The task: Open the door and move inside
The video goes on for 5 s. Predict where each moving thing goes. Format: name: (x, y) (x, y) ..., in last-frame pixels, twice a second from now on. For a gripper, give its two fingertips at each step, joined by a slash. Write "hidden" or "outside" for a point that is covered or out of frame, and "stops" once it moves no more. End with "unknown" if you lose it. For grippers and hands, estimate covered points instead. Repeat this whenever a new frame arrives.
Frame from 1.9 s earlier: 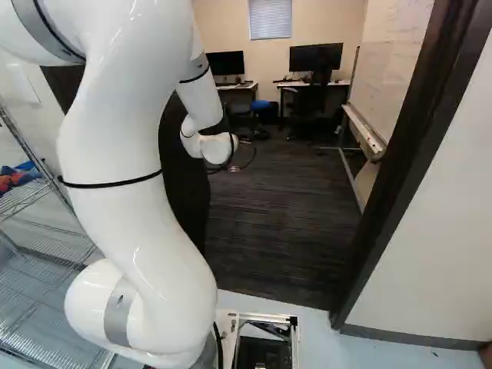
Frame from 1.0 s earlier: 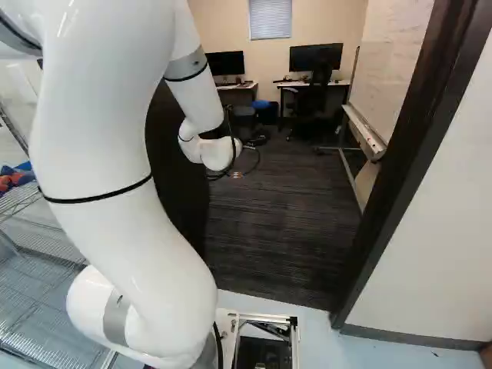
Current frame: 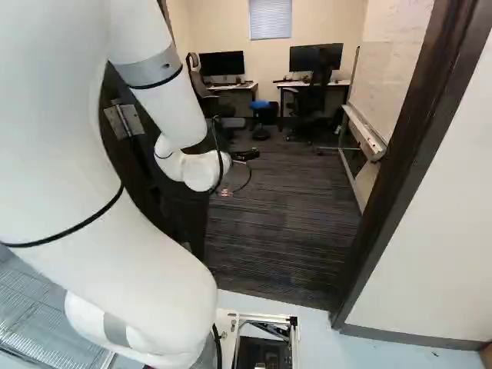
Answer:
black robot gripper: (258, 151)/(258, 156) (254, 161)/(255, 167) (250, 171)/(251, 177) (249, 175)/(250, 182) stops

